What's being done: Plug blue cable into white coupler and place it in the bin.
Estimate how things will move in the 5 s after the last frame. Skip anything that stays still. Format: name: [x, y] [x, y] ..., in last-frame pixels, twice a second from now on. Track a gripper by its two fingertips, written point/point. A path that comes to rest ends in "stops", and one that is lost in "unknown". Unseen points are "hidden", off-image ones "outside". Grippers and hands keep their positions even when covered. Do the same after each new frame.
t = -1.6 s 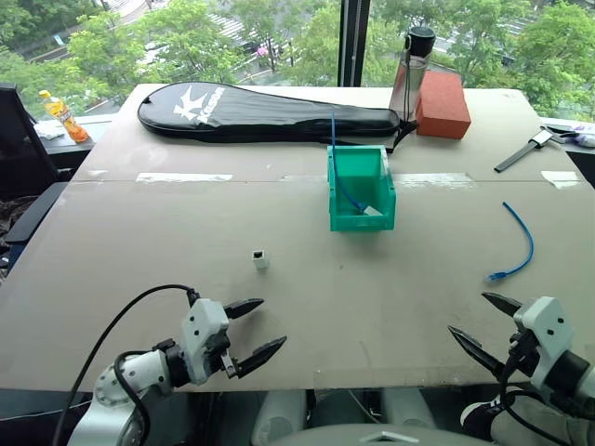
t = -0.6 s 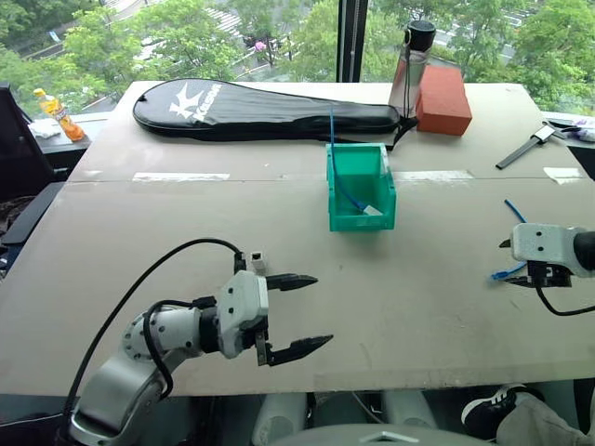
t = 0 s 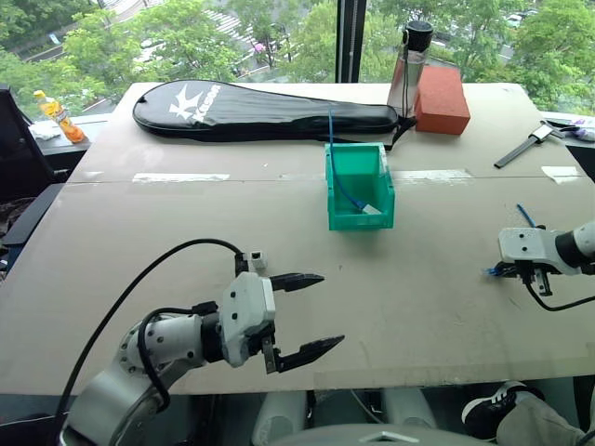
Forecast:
blue network cable: [528, 247] [477, 245] [426, 243] [411, 243] [413, 243] [415, 243] [418, 243] [438, 211] [450, 194] [448, 191] [432, 191]
left gripper: [324, 278]/[345, 335] [309, 274]/[327, 326] [293, 271]/[309, 317] [308, 259]/[321, 301] [347, 244]/[357, 283] [360, 244]/[369, 270] [368, 254]/[373, 264] [381, 230]/[386, 238] [387, 217]/[391, 226] [369, 213]/[376, 234] [288, 221]/[302, 249]
right gripper: [494, 268]/[495, 274] [439, 263]/[440, 273] [384, 258]/[386, 271] [390, 246]/[383, 286] [450, 258]/[429, 305] [454, 261]/[426, 299] [450, 263]/[418, 290] [416, 241]/[402, 251] [396, 216]/[394, 221] [392, 208]/[390, 214] [381, 213]/[379, 218]

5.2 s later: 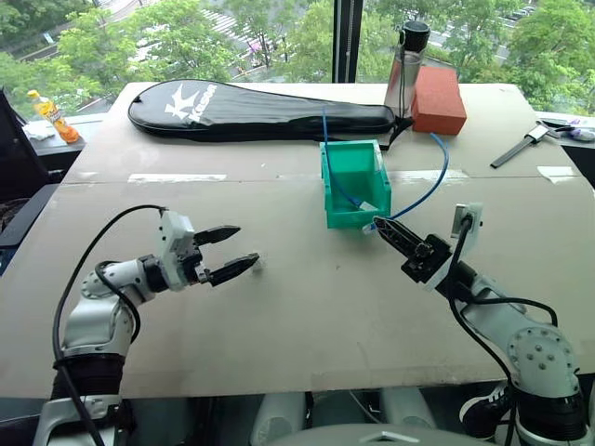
blue network cable: [423, 192] [419, 195] [421, 197] [417, 187] [386, 173] [344, 176] [330, 193] [317, 206] [308, 216] [303, 218] [302, 218]
white coupler: [259, 260] [259, 260] [258, 260] [281, 259] [326, 259] [341, 261] [343, 262] [344, 263] [343, 263] [339, 264] [337, 265]
left gripper: [241, 228]/[259, 256] [252, 227]/[266, 260] [261, 238]/[269, 258] [292, 248]/[295, 257] [338, 251]/[340, 261] [355, 256]/[356, 267] [356, 257]/[357, 268] [356, 257]/[358, 269] [356, 257]/[357, 269] [351, 258]/[353, 269] [350, 258]/[351, 269]
right gripper: [375, 216]/[373, 221] [372, 220]/[370, 225] [374, 222]/[372, 227] [373, 222]/[370, 227] [364, 225]/[359, 232] [350, 234]/[347, 242] [342, 244]/[339, 252] [337, 249]/[336, 258] [336, 250]/[335, 259] [332, 251]/[331, 260] [333, 245]/[330, 263]

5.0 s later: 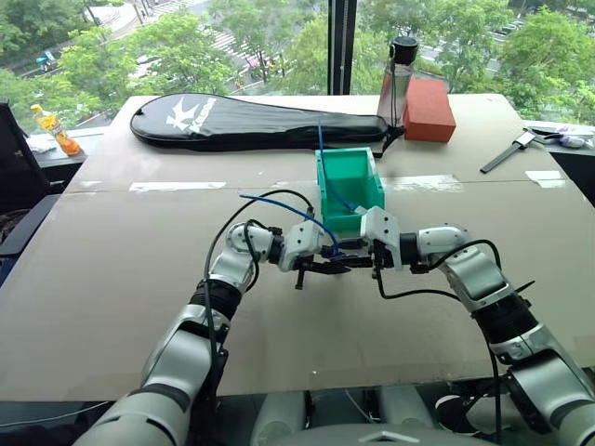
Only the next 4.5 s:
blue network cable: [302, 218] [308, 218] [310, 216] [312, 212] [314, 211] [308, 190] [313, 83] [329, 115] [323, 149] [330, 156]
white coupler: [337, 265] [344, 265] [345, 264] [344, 265] [345, 264] [346, 242] [367, 159] [350, 190] [342, 198] [347, 199]
left gripper: [350, 258]/[351, 269] [356, 259]/[358, 270] [357, 257]/[359, 269] [356, 258]/[358, 269] [357, 257]/[358, 268] [355, 233]/[359, 245] [381, 143]/[390, 149] [385, 138]/[395, 143] [311, 157]/[330, 167] [256, 211]/[276, 232]
right gripper: [333, 245]/[330, 263] [338, 243]/[333, 268] [333, 245]/[329, 255] [330, 245]/[327, 255] [332, 245]/[328, 254] [360, 207]/[348, 236] [422, 211]/[397, 237] [451, 220]/[420, 243] [452, 227]/[423, 250] [473, 242]/[446, 267]

